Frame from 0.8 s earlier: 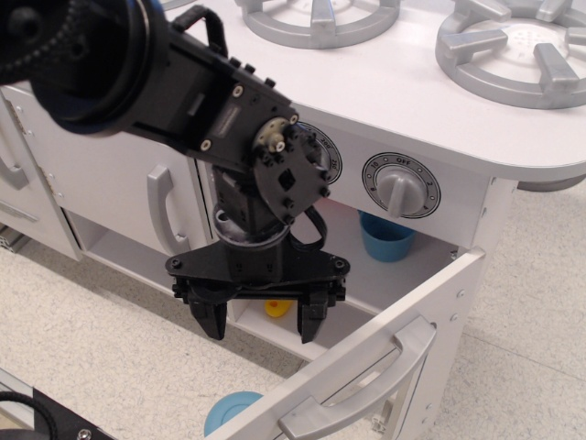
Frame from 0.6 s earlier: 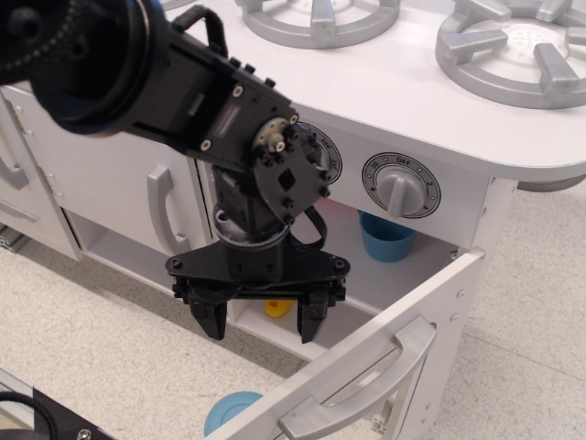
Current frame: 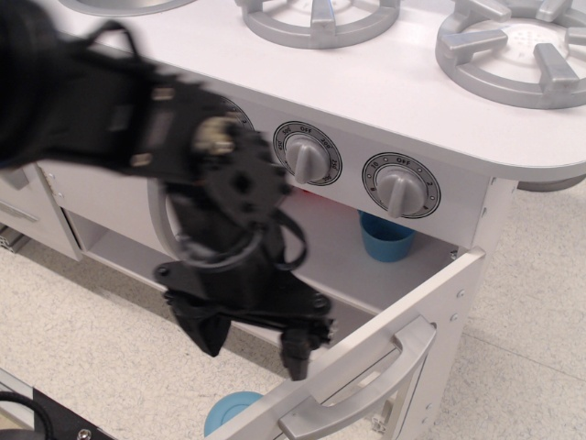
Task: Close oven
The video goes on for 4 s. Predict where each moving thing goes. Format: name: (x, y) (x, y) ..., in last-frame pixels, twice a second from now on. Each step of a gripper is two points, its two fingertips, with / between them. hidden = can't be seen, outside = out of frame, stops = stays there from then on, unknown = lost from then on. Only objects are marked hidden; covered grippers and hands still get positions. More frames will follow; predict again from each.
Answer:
white oven door with window and gray handle: (353, 390) (353, 390) (353, 389) (331, 375) (307, 356) (304, 348) (304, 347) (312, 321) (323, 290)
black robot gripper: (213, 356)/(297, 379) (207, 386)/(280, 430) (207, 386)/(273, 438) (195, 343)/(259, 391) (169, 291)/(238, 328) (170, 302)/(245, 325) (195, 340)/(271, 348) (217, 326)/(291, 325) (234, 290)/(304, 286)

